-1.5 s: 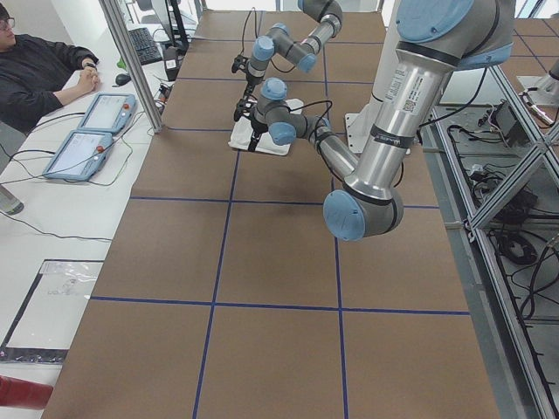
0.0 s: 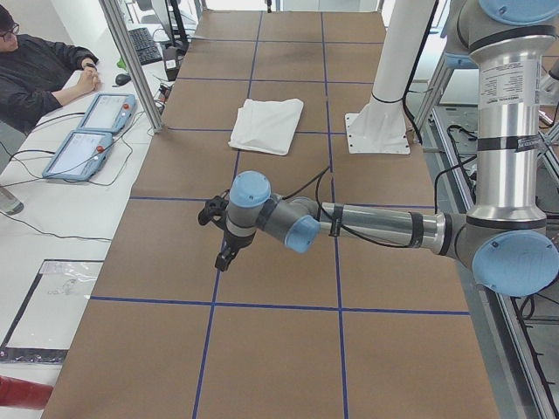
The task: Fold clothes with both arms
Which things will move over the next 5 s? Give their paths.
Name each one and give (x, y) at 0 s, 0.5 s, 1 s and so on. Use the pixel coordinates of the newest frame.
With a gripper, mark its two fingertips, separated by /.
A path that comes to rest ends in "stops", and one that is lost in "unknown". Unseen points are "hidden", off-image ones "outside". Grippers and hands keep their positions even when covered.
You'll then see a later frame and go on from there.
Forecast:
robot's left gripper: (224, 266)/(242, 244) (228, 321)/(240, 291) (241, 324)/(253, 293) (244, 311)/(256, 279) (245, 305)/(256, 273) (247, 306)/(256, 274) (243, 304)/(252, 273) stops
robot's right gripper: (270, 15)/(267, 6) (284, 11)/(282, 3) (284, 10)/(283, 2) (284, 10)/(283, 2) (285, 10)/(283, 2) (285, 11)/(284, 3) (285, 11)/(284, 3) (285, 9)/(284, 1) stops

